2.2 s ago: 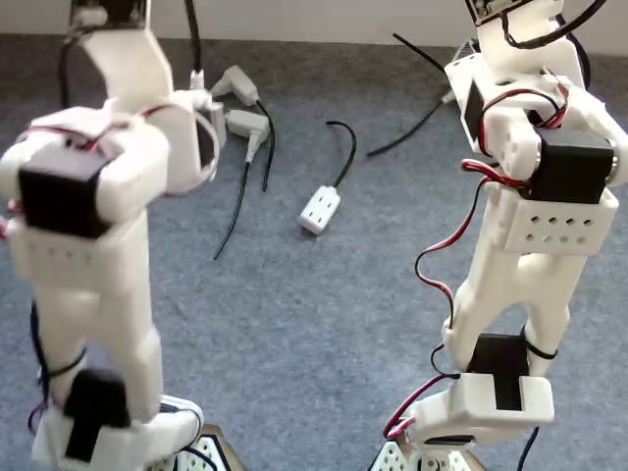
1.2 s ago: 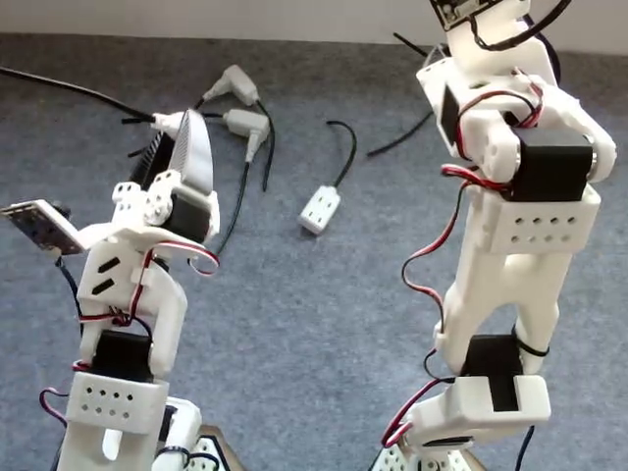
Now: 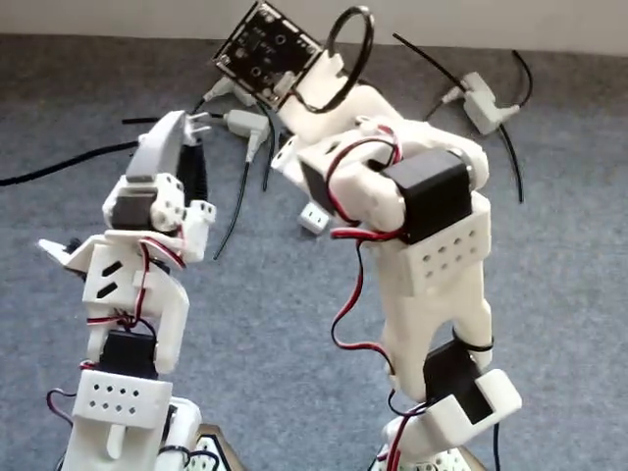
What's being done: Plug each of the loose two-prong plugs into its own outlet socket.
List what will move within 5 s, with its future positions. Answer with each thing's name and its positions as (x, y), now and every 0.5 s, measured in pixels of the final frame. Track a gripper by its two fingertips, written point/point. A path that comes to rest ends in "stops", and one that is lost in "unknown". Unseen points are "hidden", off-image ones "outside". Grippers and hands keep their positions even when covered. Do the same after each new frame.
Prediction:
white two-prong plug with black cord: (175, 133) (227, 147) (205, 140) (248, 161) (291, 181) (306, 184) (278, 162) (268, 163) (278, 190) (279, 200) (289, 201)
left gripper: (181, 113)/(192, 136) (243, 131)/(250, 151) (216, 128)/(231, 143) (256, 146)/(267, 164) (296, 164)/(303, 185) (308, 166)/(313, 189) (277, 143)/(283, 167) (272, 147)/(272, 169) (290, 181)/(280, 199) (289, 192)/(279, 209) (297, 194)/(286, 210)
right gripper: (292, 132)/(311, 126) (271, 146)/(290, 138) (263, 168)/(281, 159) (278, 148)/(297, 140) (294, 129)/(313, 121) (318, 107)/(338, 101) (356, 82)/(377, 80) (394, 63)/(416, 63) (419, 57)/(441, 57) stops

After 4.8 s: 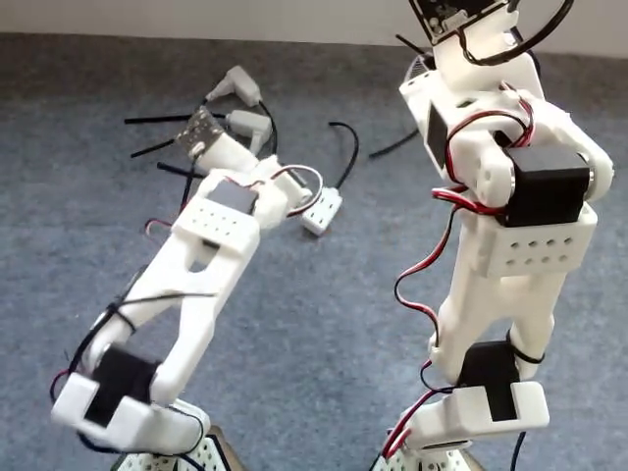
white two-prong plug with black cord: (284, 200) (298, 201) (304, 200) (300, 203) (296, 205) (299, 206) (301, 207) (300, 206) (293, 209) (287, 199) (297, 197)
left gripper: (292, 193)/(282, 210) (305, 194)/(293, 209) (311, 194)/(299, 208) (307, 196)/(295, 211) (303, 198)/(291, 213) (305, 199)/(294, 214) (308, 200)/(296, 215) (307, 200)/(294, 214) (300, 202)/(286, 215) (294, 193)/(280, 206) (304, 191)/(289, 204)
right gripper: (421, 56)/(444, 56) (421, 56)/(444, 56) (421, 56)/(444, 56) (421, 56)/(444, 56) (421, 56)/(444, 56) (421, 56)/(444, 56) (421, 56)/(444, 56) (421, 56)/(444, 56) (421, 56)/(444, 56) (421, 56)/(444, 56) (538, 86)/(559, 90)

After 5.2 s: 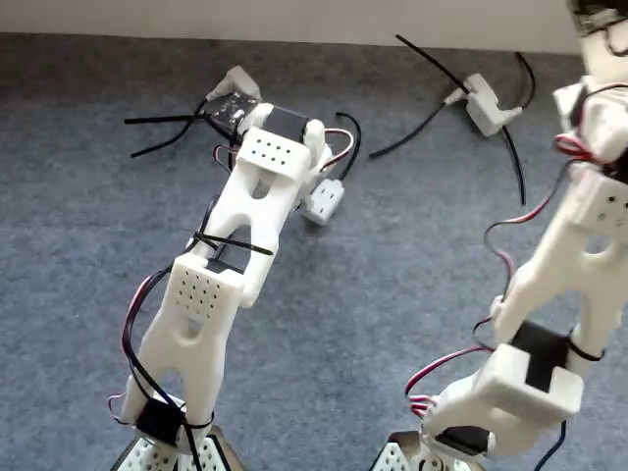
white two-prong plug with black cord: (300, 196) (312, 189) (316, 197) (315, 198) (310, 199) (311, 199) (311, 192) (289, 190) (260, 163) (231, 130) (185, 103)
white outlet socket with black cord: (324, 200) (326, 199) (326, 199) (326, 199) (326, 199) (326, 199) (329, 193) (312, 193) (288, 195) (263, 197) (258, 197)
left gripper: (307, 190)/(292, 203) (318, 184)/(303, 196) (321, 190)/(307, 203) (321, 191)/(306, 204) (316, 192)/(301, 205) (317, 192)/(302, 205) (317, 185)/(302, 198) (296, 184)/(281, 196) (267, 156)/(253, 171) (237, 122)/(225, 139) (188, 94)/(178, 114)
right gripper: (585, 98)/(605, 104) outside outside outside outside outside outside outside outside (532, 38)/(554, 42) (473, 24)/(496, 27)

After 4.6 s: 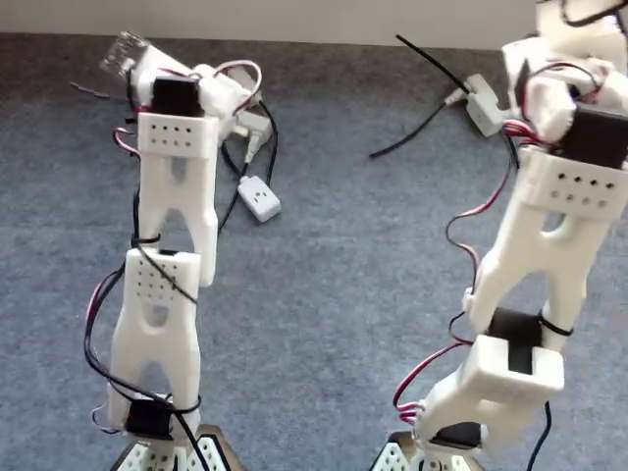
white two-prong plug with black cord: (225, 124) (158, 123) (55, 216) (69, 262) (62, 275) (66, 278) (71, 277) stops
white outlet socket with black cord: (258, 197) (258, 197) (258, 197) (258, 197) hidden hidden hidden (297, 183) (308, 249) hidden (309, 261)
left gripper: (231, 115)/(220, 132) (161, 114)/(152, 134) (57, 205)/(53, 226) (70, 252)/(69, 272) (62, 265)/(63, 285) (66, 268)/(66, 288) (71, 267)/(71, 287) stops
right gripper: (532, 38)/(554, 42) (449, 38)/(472, 40) (332, 118)/(355, 110) (245, 201)/(274, 183) (245, 210)/(273, 192) (263, 190)/(285, 179) (280, 166)/(304, 158) (290, 200)/(315, 192) (305, 261)/(330, 256) (326, 267)/(351, 270) (295, 265)/(322, 268)

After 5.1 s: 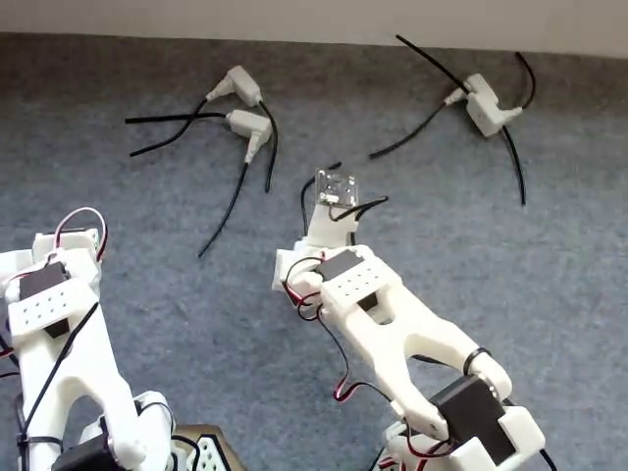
white two-prong plug with black cord: (71, 277) (71, 277) (100, 270) (152, 278) (168, 294) (169, 304) (172, 305) (174, 307) (173, 307) (185, 294) (225, 236)
white outlet socket with black cord: (308, 263) (319, 265) (330, 269) stops
left gripper: (71, 267)/(71, 287) (71, 267)/(71, 287) (104, 261)/(99, 280) (159, 272)/(146, 286) (178, 292)/(159, 297) (179, 306)/(159, 302) (182, 309)/(162, 302) (186, 312)/(164, 303) (183, 312)/(163, 303) (194, 297)/(175, 289) (234, 237)/(215, 233)
right gripper: (293, 265)/(322, 269) (314, 253)/(344, 257) (360, 191)/(390, 195) (449, 179)/(478, 184) (492, 194)/(520, 200) (543, 213)/(569, 221) (567, 226)/(593, 236) (565, 230)/(591, 240) (565, 231)/(591, 240) (565, 231)/(591, 240) (557, 234)/(583, 242)

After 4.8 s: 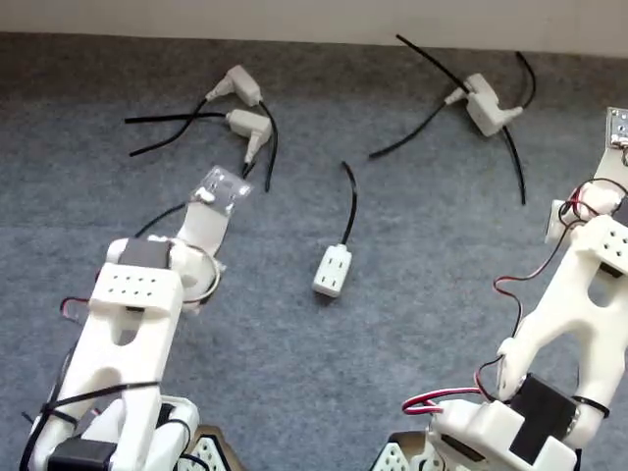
white two-prong plug with black cord: (196, 282) (268, 168) (290, 131) (308, 176) (312, 172) (310, 178) (321, 187) (323, 186) (330, 195) (299, 194) (245, 191)
left gripper: (205, 284)/(186, 276) (278, 167)/(258, 169) (269, 121)/(274, 138) (305, 168)/(303, 186) (309, 165)/(308, 184) (307, 173)/(306, 192) (323, 185)/(322, 204) (326, 185)/(324, 204) (335, 200)/(330, 217) (307, 190)/(301, 209) (260, 171)/(252, 193)
right gripper: (565, 231)/(591, 240) (546, 238)/(572, 245) (482, 254)/(508, 255) (455, 233)/(483, 228) (360, 273)/(387, 261) (339, 219)/(366, 208) (364, 184)/(391, 177) (364, 180)/(391, 173) (408, 184)/(434, 181) (461, 220)/(485, 223) (501, 277)/(522, 284)

